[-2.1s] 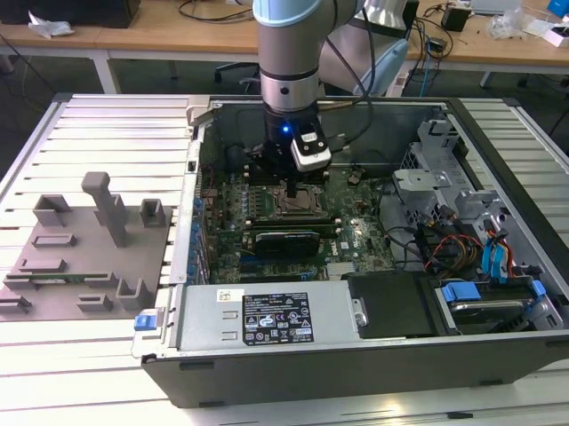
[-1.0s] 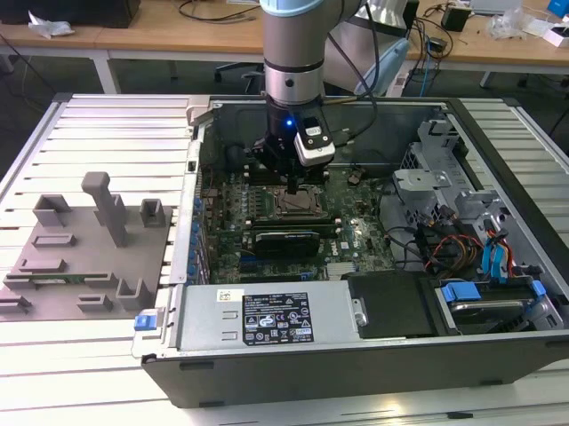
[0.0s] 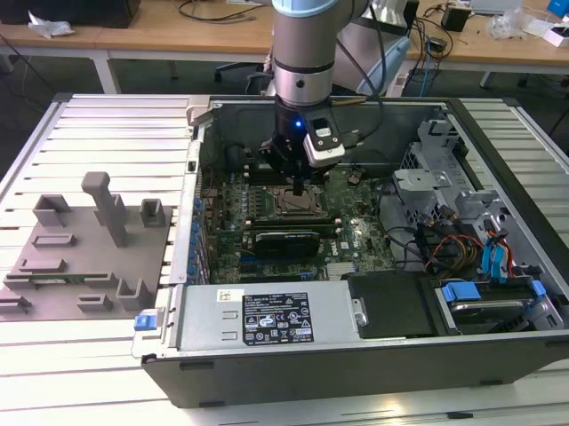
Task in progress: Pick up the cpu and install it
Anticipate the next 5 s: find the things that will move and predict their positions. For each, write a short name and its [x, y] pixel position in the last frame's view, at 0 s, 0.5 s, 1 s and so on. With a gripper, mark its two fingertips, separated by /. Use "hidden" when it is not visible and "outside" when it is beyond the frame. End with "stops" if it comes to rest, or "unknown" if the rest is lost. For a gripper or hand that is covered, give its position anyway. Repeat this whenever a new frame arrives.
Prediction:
gripper: [298, 203]/[298, 203] [299, 198]/[298, 198] [299, 198]/[298, 198] [299, 198]/[298, 198] [299, 198]/[298, 198] [299, 197]/[298, 197] [300, 195]/[300, 195] [302, 199]/[302, 199] [303, 207]/[303, 207] [305, 216]/[304, 216] [306, 224]/[305, 224]

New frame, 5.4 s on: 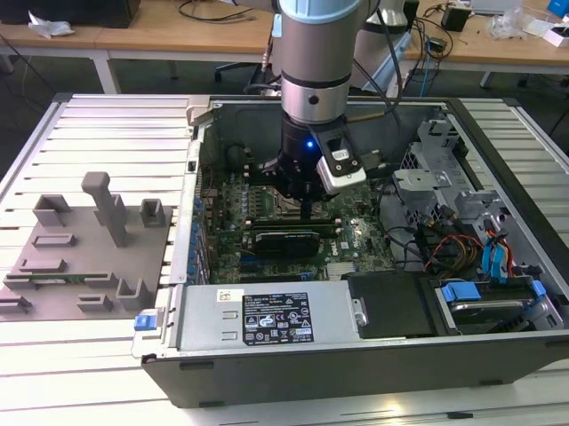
gripper: [306, 228]/[306, 228] [306, 227]/[306, 227] [306, 223]/[305, 223] [305, 220]/[304, 220] [301, 220]/[301, 220] [297, 219]/[296, 219] [294, 221]/[293, 221] [292, 222]/[291, 222] [289, 224]/[289, 224] [280, 225]/[279, 225] [276, 226]/[276, 226]

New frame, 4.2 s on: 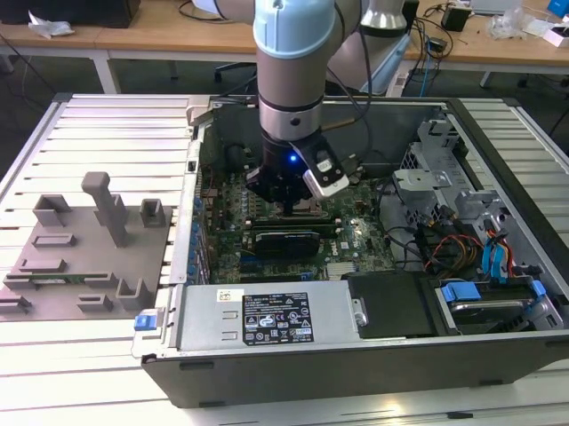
gripper: [286, 224]/[286, 224] [277, 226]/[276, 226] stops

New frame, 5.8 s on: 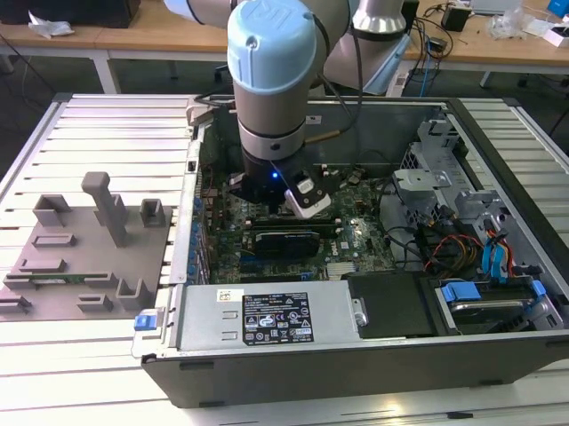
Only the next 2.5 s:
gripper: [274, 220]/[274, 220] [276, 221]/[276, 221] [287, 221]/[287, 221] [297, 214]/[297, 214] [297, 203]/[297, 203] [301, 203]/[300, 203]

